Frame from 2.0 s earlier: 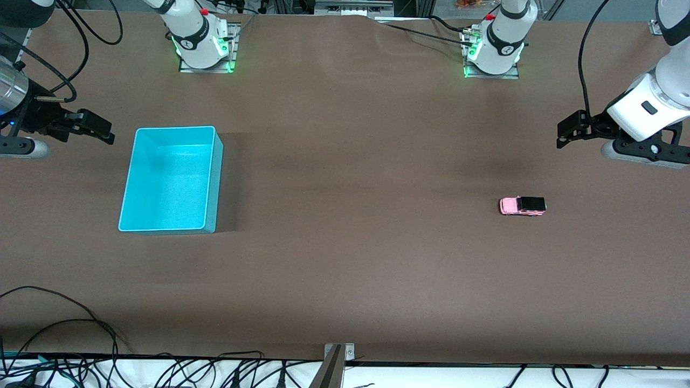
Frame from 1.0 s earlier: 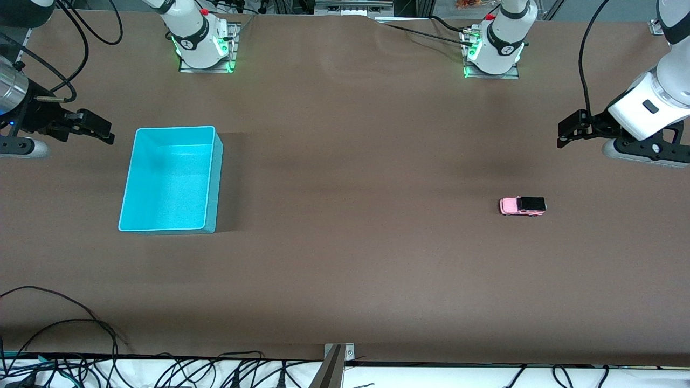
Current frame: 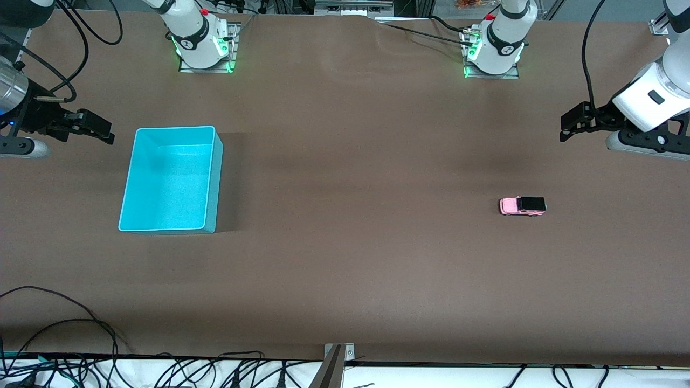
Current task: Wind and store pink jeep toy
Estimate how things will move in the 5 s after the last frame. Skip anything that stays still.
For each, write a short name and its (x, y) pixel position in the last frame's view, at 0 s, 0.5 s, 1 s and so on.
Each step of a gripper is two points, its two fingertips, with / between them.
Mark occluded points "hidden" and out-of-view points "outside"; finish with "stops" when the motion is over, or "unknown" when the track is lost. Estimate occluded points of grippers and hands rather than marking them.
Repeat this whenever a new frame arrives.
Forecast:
robot's left gripper: (563, 138)/(607, 145) (566, 133)/(610, 140) (568, 133)/(612, 140) (571, 141)/(607, 164) (561, 164)/(583, 195) (542, 181)/(556, 211) (536, 194)/(545, 222) (530, 191)/(536, 218) (530, 192)/(536, 218) (526, 201)/(530, 215) (526, 201)/(529, 215)

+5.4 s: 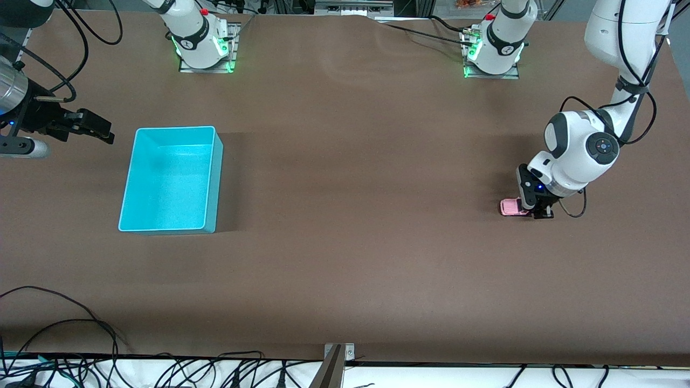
pink toy jeep: (523, 207) (544, 207) (565, 208) (586, 208) (597, 208) (607, 207) (611, 206) (604, 205) (576, 205) (506, 206) (397, 209)
robot's left gripper: (527, 201)/(530, 215) (547, 201)/(549, 215) (572, 202)/(575, 216) (592, 202)/(596, 216) (604, 202)/(607, 216) (615, 202)/(620, 216) (618, 202)/(623, 216) (614, 189)/(619, 214) (628, 199)/(633, 227) (627, 210)/(634, 241) (615, 211)/(621, 244)

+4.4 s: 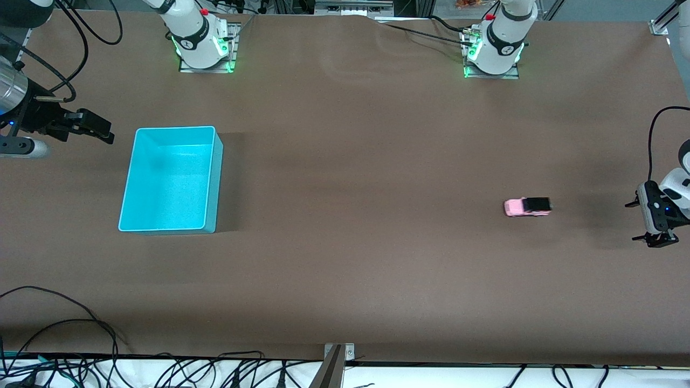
pink toy jeep: (528, 206) (419, 209) (310, 211) (235, 211) stops
robot's left gripper: (629, 209)/(636, 239) (616, 212)/(623, 245) (610, 208)/(618, 243) (605, 197)/(622, 232) (594, 193)/(622, 225) (557, 179)/(590, 205) (569, 148)/(613, 168) (583, 126)/(632, 134) (587, 123)/(635, 130) stops
robot's right gripper: (69, 137)/(110, 139) (68, 137)/(110, 139) (68, 137)/(110, 139) (68, 137)/(110, 139) (73, 138)/(115, 139) (112, 158)/(147, 137) (173, 189)/(183, 156) (215, 216)/(214, 185) (229, 221)/(228, 192) (235, 219)/(234, 198) (235, 220)/(234, 205)

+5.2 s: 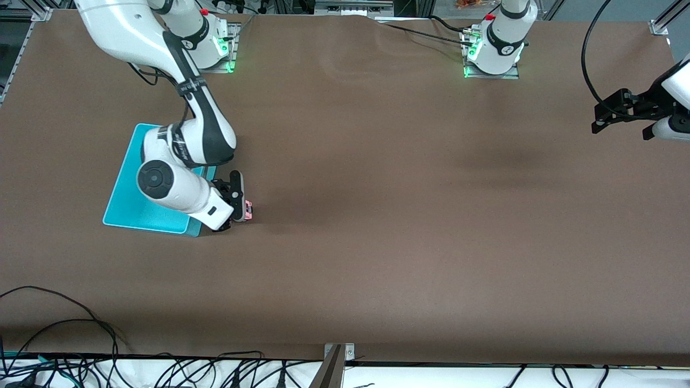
pink toy jeep: (231, 210) (177, 196) (141, 170) (155, 167) (169, 164) (178, 163) stops
robot's right gripper: (230, 219)/(230, 203) (172, 204)/(174, 186) (139, 179)/(142, 161) (164, 170)/(166, 155) (177, 168)/(179, 154) (169, 183)/(173, 156) (141, 199)/(151, 167) (100, 189)/(128, 162) (64, 173)/(106, 163) (47, 147)/(92, 142) (61, 129)/(104, 125)

